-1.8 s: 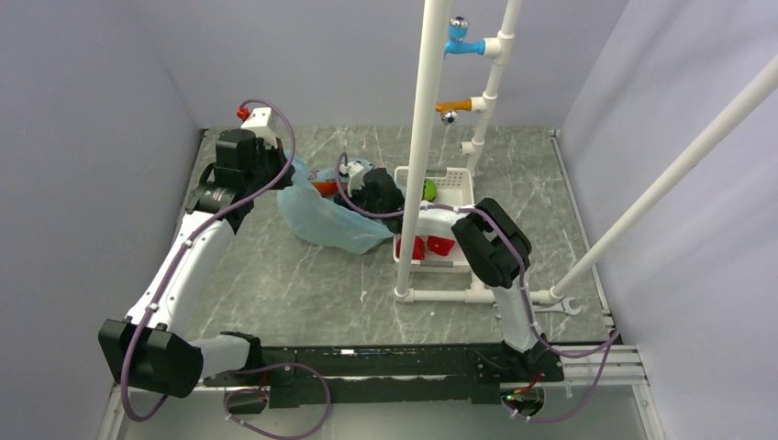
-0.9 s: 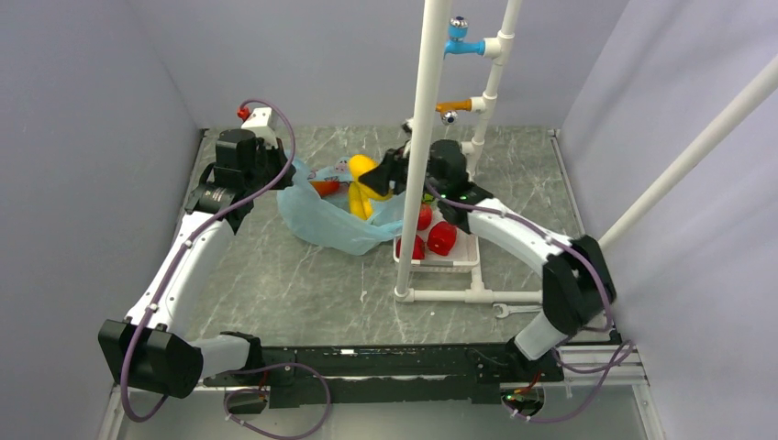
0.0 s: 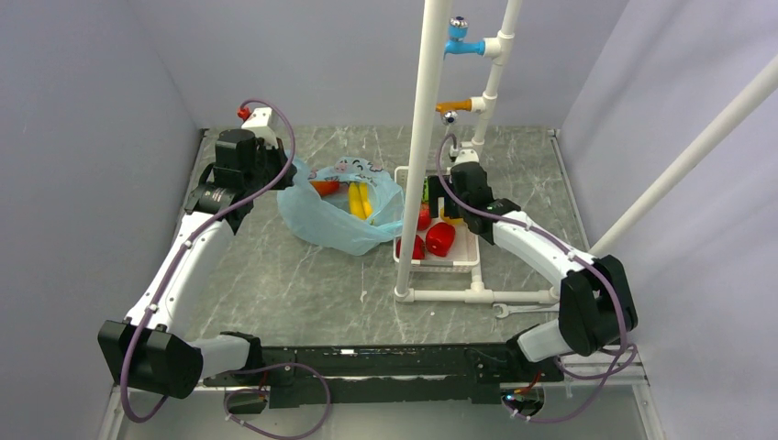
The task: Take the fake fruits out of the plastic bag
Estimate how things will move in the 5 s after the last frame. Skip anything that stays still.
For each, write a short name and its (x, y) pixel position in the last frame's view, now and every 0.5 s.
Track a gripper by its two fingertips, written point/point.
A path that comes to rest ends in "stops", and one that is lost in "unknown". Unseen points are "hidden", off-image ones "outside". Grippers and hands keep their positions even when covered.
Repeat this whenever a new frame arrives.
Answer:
yellow banana bunch: (360, 202) (360, 202) (360, 202) (360, 203) hidden hidden (355, 194) (354, 197) (349, 200) (353, 189) (351, 183)
robot's right gripper: (433, 204)/(466, 201) (404, 190)/(433, 183) (348, 191)/(361, 183) (341, 208)/(358, 198) (351, 210)/(376, 194) (354, 210)/(371, 199) (346, 203)/(363, 193) (354, 193)/(367, 190) (339, 225)/(350, 216) (348, 198)/(352, 191) (347, 191)/(345, 188)

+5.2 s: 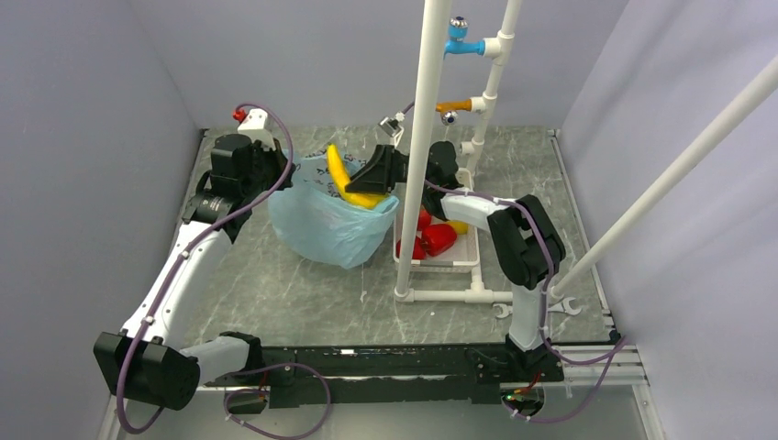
light blue plastic bag: (332, 210) (352, 179) (341, 184) (333, 203) (338, 216) stops
yellow banana bunch: (350, 181) (358, 139) (345, 144) (341, 175) (350, 203) (354, 210) (355, 213) hidden hidden (348, 199) (349, 186)
red-orange mango: hidden hidden hidden (317, 194) hidden (332, 198) (332, 198) (332, 200) hidden hidden (331, 199)
robot's left gripper: (295, 166)/(295, 166) (299, 166)/(299, 166) (307, 168)/(307, 168) (300, 167)/(300, 167) (315, 170)/(315, 170) (315, 172)/(315, 172) (316, 172)/(316, 172) (316, 173)/(316, 173) (315, 175)/(315, 175) (311, 173)/(311, 173) (306, 169)/(306, 169)
robot's right gripper: (346, 186)/(344, 184) (349, 146)/(356, 142) (322, 153)/(330, 148) (329, 176)/(343, 171) (350, 229)/(367, 220) (346, 227)/(372, 210) (333, 216)/(355, 200) (342, 231)/(366, 214) (350, 233)/(364, 221) (336, 217)/(352, 202) (341, 196)/(352, 188)

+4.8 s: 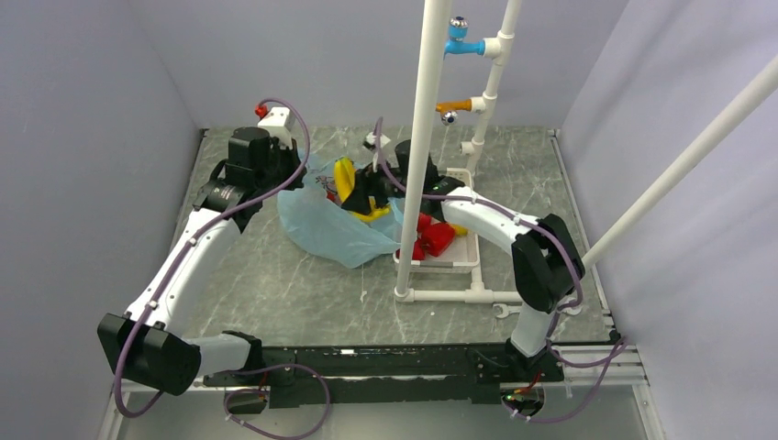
yellow banana bunch: (356, 192) (343, 176) (368, 153) (427, 174) (446, 202) (448, 208) stops
red-orange mango: (331, 199) (331, 199) (331, 199) (331, 199) (331, 199) (331, 199) (331, 199) (331, 199) hidden (314, 198) hidden
robot's left gripper: (306, 169)/(306, 169) (306, 169)/(306, 169) (305, 168)/(305, 168) (304, 168)/(304, 168) (304, 168)/(304, 168) (304, 168)/(304, 168) (304, 168)/(304, 168) (303, 167)/(303, 167) (303, 167)/(303, 167) (299, 202)/(299, 202) (286, 258)/(286, 258)
robot's right gripper: (344, 204)/(358, 193) (325, 184)/(327, 178) (336, 156)/(342, 149) (424, 176)/(447, 174) (430, 207)/(454, 207) (430, 210)/(461, 208) (428, 191)/(462, 189) (365, 178)/(382, 168) (329, 206)/(339, 198) (319, 216)/(341, 200) (324, 245)/(345, 223)

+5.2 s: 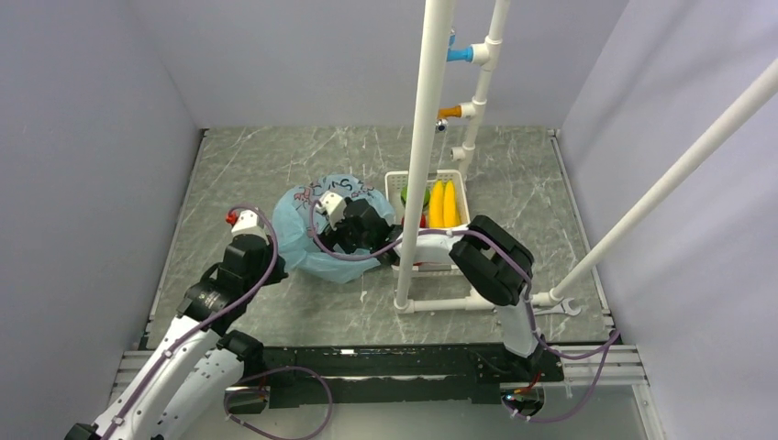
light blue plastic bag: (331, 227) (332, 227) (331, 224) (323, 217) (318, 218) (315, 219) (318, 217) (328, 215) (328, 214) stops
robot's left gripper: (284, 260)/(284, 260) (271, 259)/(301, 254) (278, 204)/(313, 201) (284, 244)/(284, 244) (278, 261)/(297, 258) (237, 177)/(251, 168) (261, 200)/(269, 192) (296, 207)/(305, 201) (294, 210)/(304, 204) (266, 197)/(289, 187) (258, 193)/(284, 188)
robot's right gripper: (322, 251)/(342, 225) (324, 221)/(346, 204) (315, 211)/(337, 200) (307, 206)/(330, 195) (310, 222)/(334, 209) (315, 223)/(338, 211) (306, 214)/(328, 202) (309, 211)/(334, 200) (305, 207)/(328, 196) (316, 201)/(326, 197) (332, 199)/(342, 195)

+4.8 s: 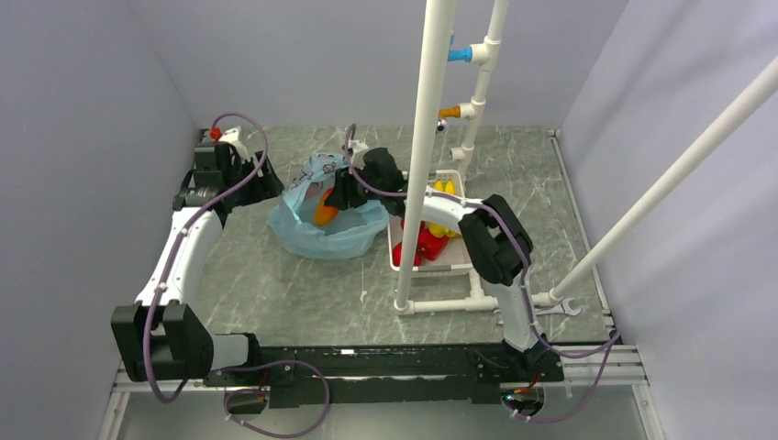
light blue plastic bag: (327, 209) (327, 208) (328, 208) (328, 208) (328, 208) (328, 208) (327, 207) (311, 208) (282, 210) (288, 207) (289, 205)
red-orange mango: (327, 207) (344, 208) (396, 191) (426, 211) (423, 224) stops
robot's left gripper: (258, 193)/(283, 186) (256, 191)/(282, 187) (261, 191)/(287, 187) (260, 189)/(288, 186) (277, 180)/(302, 182) (276, 188)/(305, 191) (283, 197)/(309, 199) (267, 192)/(267, 192) (247, 178)/(247, 178) (215, 181)/(247, 172) (204, 167)/(246, 160)
robot's right gripper: (327, 201)/(337, 197) (345, 202)/(354, 198) (399, 185)/(411, 181) (435, 201)/(449, 198) (427, 213)/(441, 211) (416, 217)/(443, 213) (417, 208)/(448, 202) (427, 202)/(460, 195) (431, 201)/(464, 194) (442, 196)/(478, 191) (492, 190)/(534, 194)

